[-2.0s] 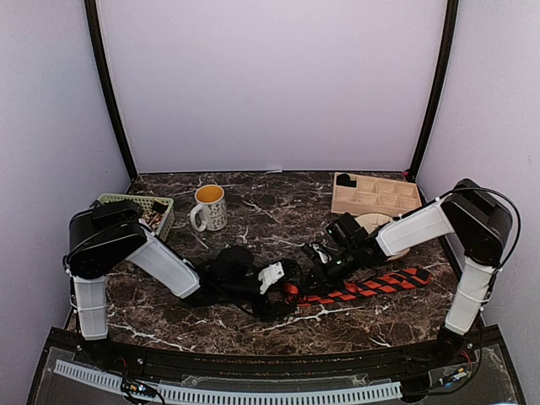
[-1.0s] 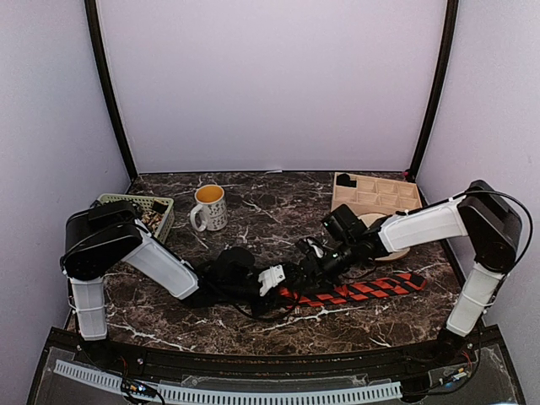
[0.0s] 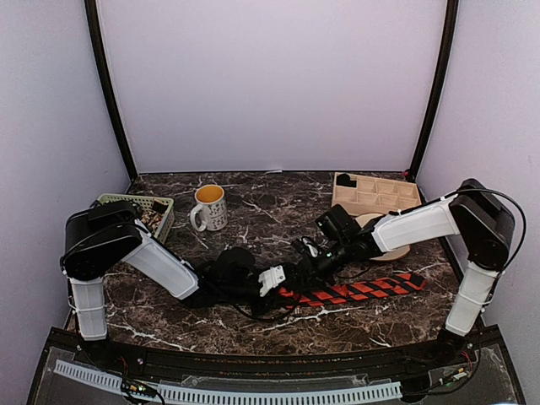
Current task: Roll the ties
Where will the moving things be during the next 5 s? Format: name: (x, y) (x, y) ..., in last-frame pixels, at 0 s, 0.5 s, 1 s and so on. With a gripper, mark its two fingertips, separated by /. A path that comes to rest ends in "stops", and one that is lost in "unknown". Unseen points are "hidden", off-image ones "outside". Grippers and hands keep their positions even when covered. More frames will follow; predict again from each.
red and navy striped tie: (354, 290) (355, 291) (356, 291) (355, 293) (348, 297) (348, 297) (348, 298) (348, 299) (348, 299) (345, 297) (332, 291)
robot's left gripper: (287, 292)/(290, 302) (281, 286)/(289, 312) (297, 284)/(304, 310) (296, 294)/(298, 304) (286, 294)/(290, 317) (294, 295)/(299, 309) (291, 300)/(293, 309) (290, 299)/(293, 310) (284, 278)/(294, 308) (265, 277)/(280, 304) (259, 281)/(271, 306)
robot's right gripper: (288, 288)/(291, 290) (303, 295)/(303, 295) (309, 296)/(310, 296) (306, 298)/(307, 298) (303, 301)/(304, 301) (303, 301)/(304, 301) (297, 286)/(308, 290) (295, 298)/(296, 298) (312, 304)/(313, 304) (292, 297)/(293, 297) (287, 298)/(287, 298)

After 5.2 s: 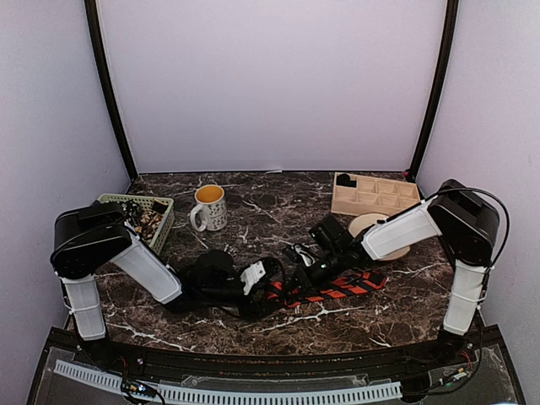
robot's left gripper: (274, 285)/(281, 305) (283, 289)/(287, 303) (280, 290)/(284, 303) (281, 291)/(285, 304) (280, 290)/(285, 306) (278, 285)/(286, 311) (285, 284)/(295, 309) (296, 288)/(300, 300) (284, 293)/(287, 305) (284, 294)/(287, 305) (282, 288)/(288, 309)
robot's right gripper: (287, 297)/(288, 297) (288, 296)/(290, 296) (287, 285)/(296, 289) (277, 292)/(283, 295) (280, 292)/(281, 292) (294, 291)/(295, 291) (303, 293)/(304, 294) (303, 293)/(305, 293) (288, 288)/(297, 292) (284, 293)/(285, 293) (288, 293)/(289, 293)

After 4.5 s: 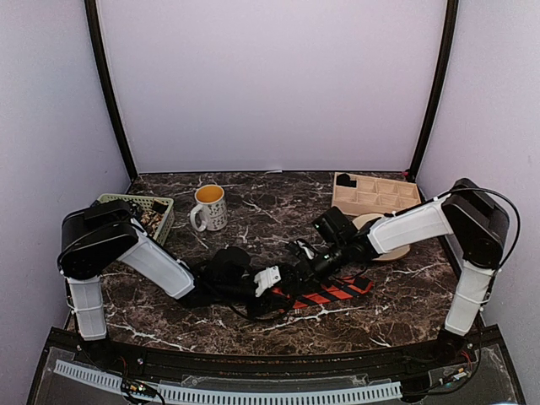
robot's left gripper: (284, 294)/(287, 305) (282, 288)/(288, 309) (294, 289)/(299, 303) (287, 293)/(290, 305) (285, 293)/(288, 305) (285, 289)/(291, 311) (298, 281)/(305, 303) (298, 291)/(301, 303) stops
robot's right gripper: (284, 293)/(285, 293) (289, 293)/(290, 293) (303, 296)/(304, 297) (300, 291)/(310, 294) (290, 291)/(295, 293) (302, 294)/(303, 294) (306, 295)/(307, 295) (313, 285)/(321, 287) (315, 281)/(325, 283) (317, 287)/(321, 287) (318, 289)/(321, 289)

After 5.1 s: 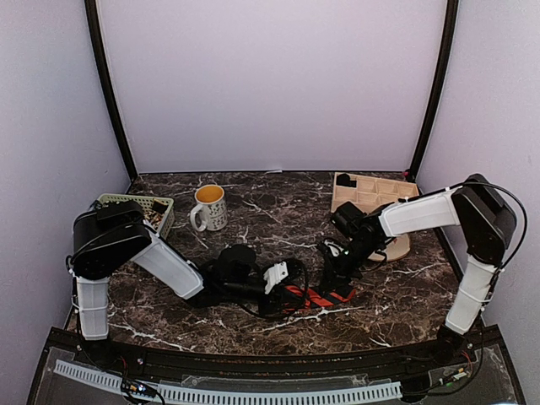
red and navy striped tie: (319, 295) (316, 296) (309, 293) stops
robot's left gripper: (298, 291)/(300, 303) (298, 292)/(300, 303) (292, 285)/(295, 296) (287, 286)/(290, 296) (289, 289)/(292, 300) (290, 290)/(293, 301) (288, 289)/(292, 303) (280, 282)/(290, 311) (294, 281)/(304, 305) (302, 287)/(306, 297) (295, 290)/(299, 301)
robot's right gripper: (321, 290)/(321, 290) (329, 295)/(329, 295) (327, 297)/(328, 297) (324, 296)/(325, 296) (310, 277)/(322, 281) (286, 291)/(299, 295) (291, 293)/(292, 294) (308, 293)/(308, 293) (313, 294)/(314, 294) (313, 290)/(317, 291) (301, 275)/(312, 281)

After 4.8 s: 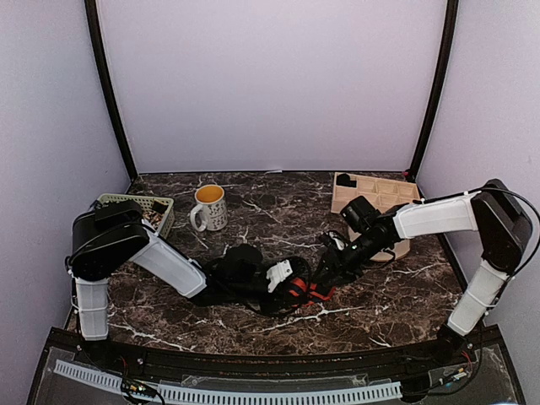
red and navy striped tie: (307, 290) (308, 290) (308, 290) (312, 289) (311, 289) (311, 289) (308, 288) (303, 288) (303, 286) (330, 264) (366, 234)
robot's left gripper: (296, 290)/(299, 301) (296, 290)/(300, 301) (295, 288)/(302, 305) (307, 288)/(311, 297) (305, 290)/(308, 300) (305, 290)/(308, 300) (305, 290)/(308, 300) (297, 284)/(306, 308) (301, 283)/(309, 302) (288, 249)/(306, 277) (270, 249)/(292, 275)
robot's right gripper: (313, 281)/(324, 285) (297, 284)/(306, 287) (308, 285)/(309, 285) (317, 286)/(318, 286) (324, 279)/(339, 287) (313, 284)/(325, 292) (308, 286)/(317, 291) (311, 287)/(312, 287) (310, 279)/(312, 280) (331, 214)/(333, 215) (382, 166)/(383, 167)

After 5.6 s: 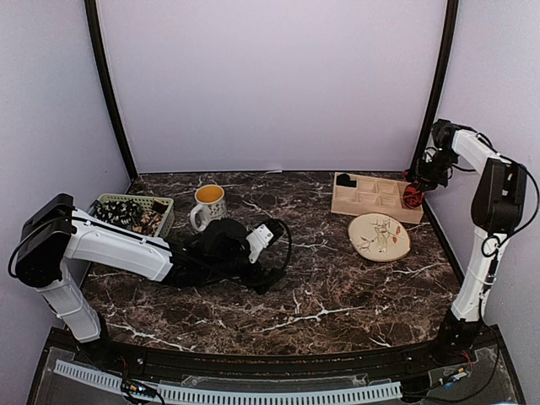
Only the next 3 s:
robot's left gripper: (261, 247)/(284, 273) (260, 248)/(283, 275) (259, 248)/(282, 275) (258, 251)/(280, 277) (257, 250)/(280, 276) (259, 215)/(288, 233) (240, 189)/(274, 194)
robot's right gripper: (417, 189)/(419, 190) (417, 191)/(419, 191) (410, 200)/(412, 200) (408, 204)/(411, 204) (406, 199)/(419, 200) (405, 165)/(429, 171) (386, 181)/(410, 191)

